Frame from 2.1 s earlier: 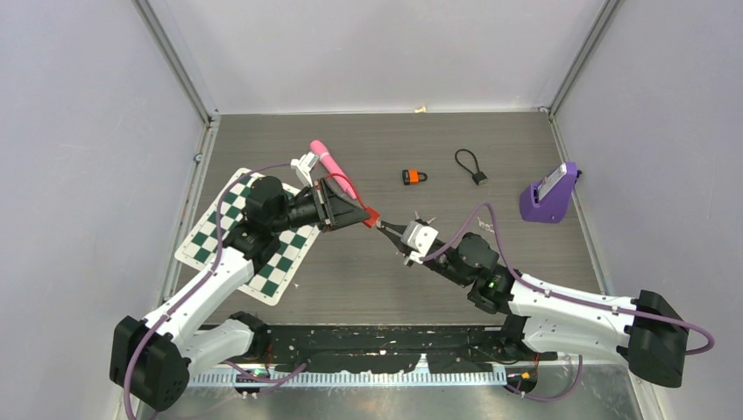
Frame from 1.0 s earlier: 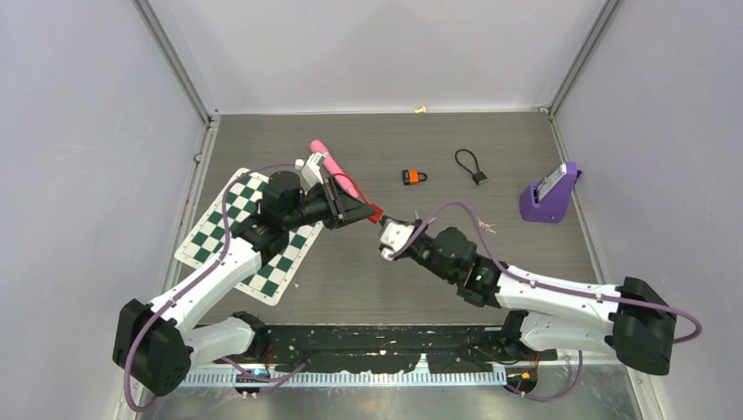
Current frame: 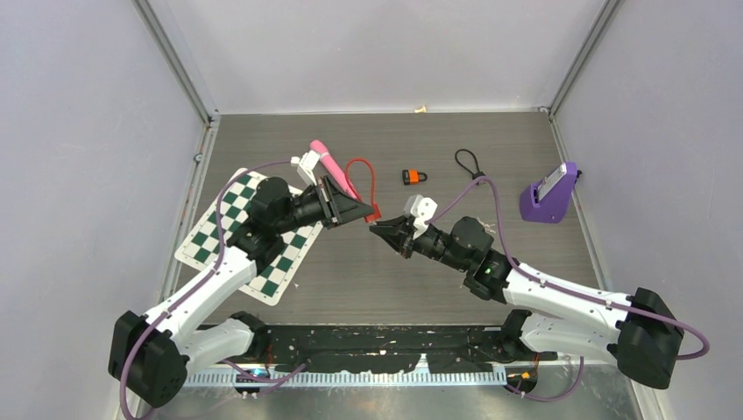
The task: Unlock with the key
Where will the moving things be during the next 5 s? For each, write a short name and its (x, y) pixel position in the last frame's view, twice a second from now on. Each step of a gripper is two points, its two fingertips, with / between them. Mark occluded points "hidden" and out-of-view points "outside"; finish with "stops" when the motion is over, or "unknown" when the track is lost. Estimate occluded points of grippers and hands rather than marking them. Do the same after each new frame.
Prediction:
red cable lock: (363, 191) (361, 198) (360, 204) (356, 204) (353, 202) (349, 203) (353, 206) (356, 209) (362, 211) (380, 195) (396, 164)
robot's left gripper: (371, 211)/(373, 210) (369, 220)/(371, 219) (366, 222)/(368, 221) (363, 222)/(365, 220) (362, 222)/(364, 220) (352, 222)/(359, 215) (346, 224)/(355, 215) (354, 213)/(355, 212) (338, 209)/(339, 209) (298, 197)/(322, 181) (242, 210)/(279, 200)
robot's right gripper: (371, 226)/(372, 225) (375, 230)/(390, 210) (365, 237)/(386, 210) (357, 241)/(380, 217) (358, 228)/(376, 211) (363, 227)/(371, 218) (367, 228)/(376, 218) (365, 233)/(373, 223) (372, 241)/(380, 231) (395, 240)/(404, 230) (405, 168)/(417, 162)

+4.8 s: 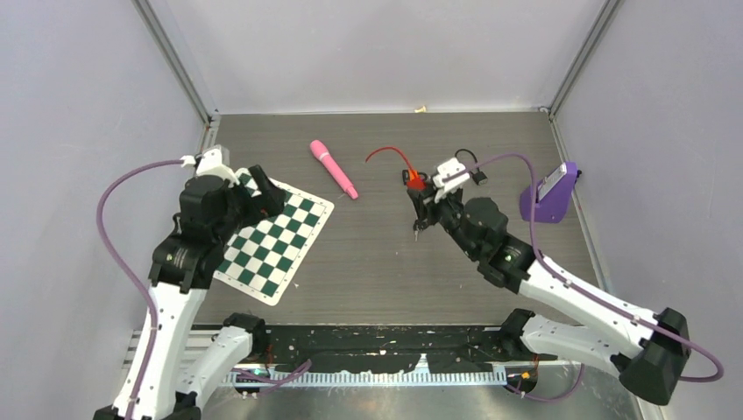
red cable lock: (402, 164) (382, 164) (358, 179) (361, 194) stops
orange and black padlock: (413, 176) (413, 176) (413, 176) hidden (413, 177) (412, 180) hidden hidden hidden (370, 267) (370, 267)
robot's left gripper: (249, 203)/(284, 191) (236, 227)/(275, 220) stops
robot's right gripper: (411, 189)/(423, 183) (386, 169)/(398, 167) (360, 204)/(384, 199) (396, 167)/(426, 167) (397, 173)/(421, 171) (399, 181)/(411, 178) (389, 230)/(397, 219) (373, 280)/(372, 266) (371, 279)/(368, 255) (393, 220)/(411, 202) (413, 226)/(428, 219)

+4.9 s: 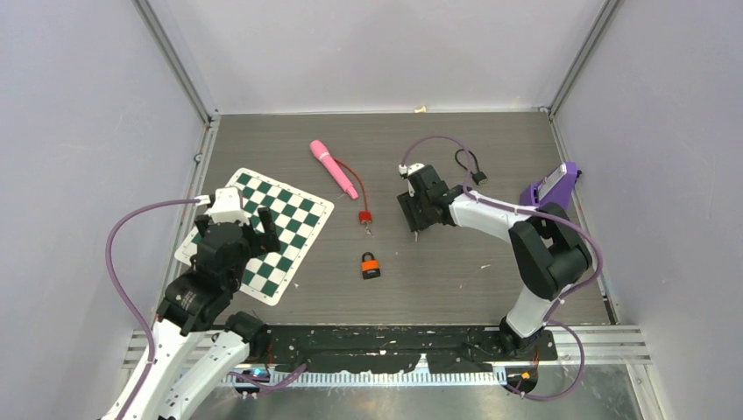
bunch of black-headed keys: (421, 225) (416, 240) (409, 260) hidden (409, 275) (406, 276) (403, 274) (392, 267) (384, 266) hidden hidden
robot's left gripper: (234, 228)/(273, 223) (244, 227)/(283, 225) (276, 235)/(310, 234) (280, 242)/(312, 241) (284, 248)/(315, 247) (291, 254)/(321, 252) (308, 254)/(333, 251) (330, 252)/(352, 244) (357, 247)/(373, 238) (372, 247)/(373, 246) (365, 230)/(365, 230)
robot's right gripper: (411, 224)/(428, 217) (415, 229)/(417, 228) (405, 248)/(410, 244) (395, 288)/(414, 270) (407, 270)/(428, 264) (402, 270)/(409, 267) (403, 267)/(404, 266) (393, 258)/(393, 258) (383, 256)/(383, 256) (375, 255)/(376, 254) (381, 256)/(401, 238)

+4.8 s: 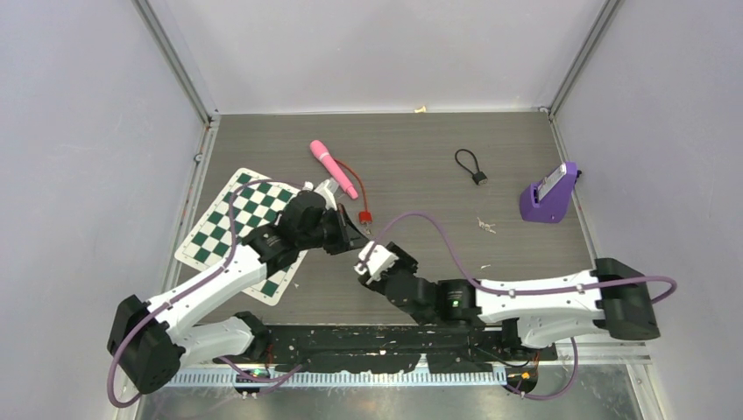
orange and black padlock: hidden hidden (370, 267) (370, 267) (370, 267) (370, 267) (370, 267) (370, 267) (370, 267) (366, 264) (357, 254)
bunch of black-headed keys: hidden hidden (377, 232) (383, 235) (387, 237) (391, 236) (404, 235) (406, 242) (407, 245) (404, 250) (390, 264)
robot's left gripper: (368, 241)/(368, 241) (364, 211)/(364, 212) (377, 218)/(378, 219) (381, 219)/(381, 220) (383, 220)/(383, 220) (363, 209)/(381, 222) (326, 236)/(358, 233) (345, 267)/(374, 261) (358, 272)/(381, 265) (361, 270)/(375, 266) (352, 256)/(366, 249)
robot's right gripper: (372, 263)/(388, 246) (394, 239)/(414, 219) (386, 233)/(391, 217) (387, 228)/(387, 222) (385, 227)/(385, 226) (392, 226)/(392, 225) (408, 229)/(408, 229) (410, 238)/(410, 238) (411, 242)/(411, 241) (410, 242)/(411, 242) (392, 262)/(393, 262)

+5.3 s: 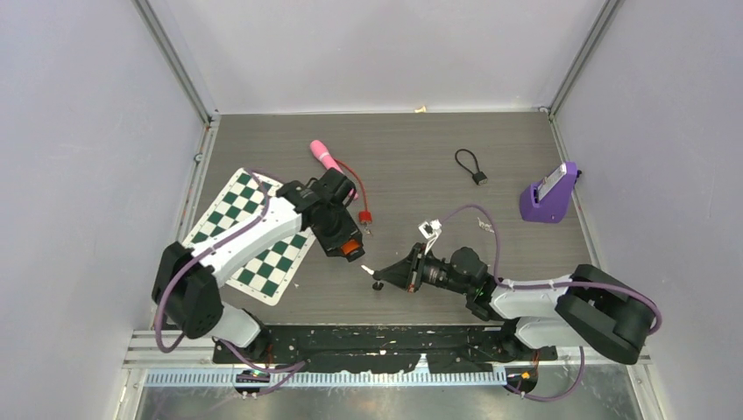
orange and black padlock: (349, 246) (347, 244) (345, 243) (346, 243) (348, 244) (352, 243) (352, 242) (356, 232) (360, 215) (366, 202) (364, 213)
bunch of black-headed keys: (375, 278) (367, 268) (365, 266) (369, 264) (369, 264) (370, 261) (370, 257) (373, 248) (375, 235) (381, 227) (380, 238)
robot's left gripper: (345, 253)/(359, 243) (342, 252)/(355, 242) (342, 250)/(354, 239) (344, 249)/(356, 238) (347, 249)/(359, 238) (348, 250)/(359, 238) (349, 247)/(358, 234) (358, 240)/(367, 228) (359, 225)/(369, 215) (367, 209)/(376, 205) (364, 218)/(372, 217)
robot's right gripper: (378, 272)/(378, 272) (368, 262)/(368, 262) (367, 261)/(367, 260) (371, 257)/(371, 256) (373, 257)/(373, 257) (373, 255)/(374, 255) (371, 251)/(371, 250) (374, 242)/(374, 242) (374, 230)/(374, 230) (380, 220)/(380, 220) (379, 227)/(380, 217)

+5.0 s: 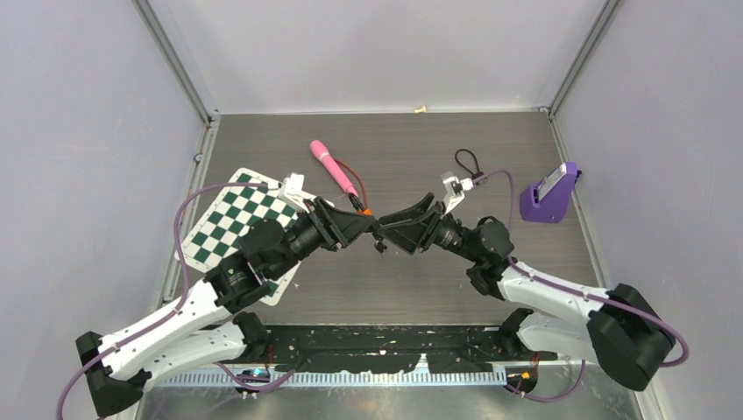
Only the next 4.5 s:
orange and black padlock: (363, 212) (369, 225) (370, 224) (371, 224) (371, 233) (370, 237) (378, 231) (381, 232) (379, 240) (376, 242)
bunch of black-headed keys: (380, 238) hidden hidden (383, 256) (383, 261) (380, 265) hidden hidden hidden hidden
robot's left gripper: (364, 218)/(372, 217) (366, 233)/(376, 231) (364, 234)/(374, 230) (347, 231)/(366, 224) (354, 227)/(373, 221) (362, 227)/(370, 224) (346, 227)/(364, 222) (340, 234)/(364, 226) (356, 240)/(377, 230) (368, 236)/(380, 229)
robot's right gripper: (379, 227)/(380, 217) (365, 244)/(379, 220) (361, 238)/(374, 222) (371, 235)/(377, 229) (370, 239)/(374, 232) (363, 247)/(366, 240) (366, 239)/(372, 232) (382, 242)/(389, 236) (377, 247)/(383, 240) (374, 251)/(380, 244)

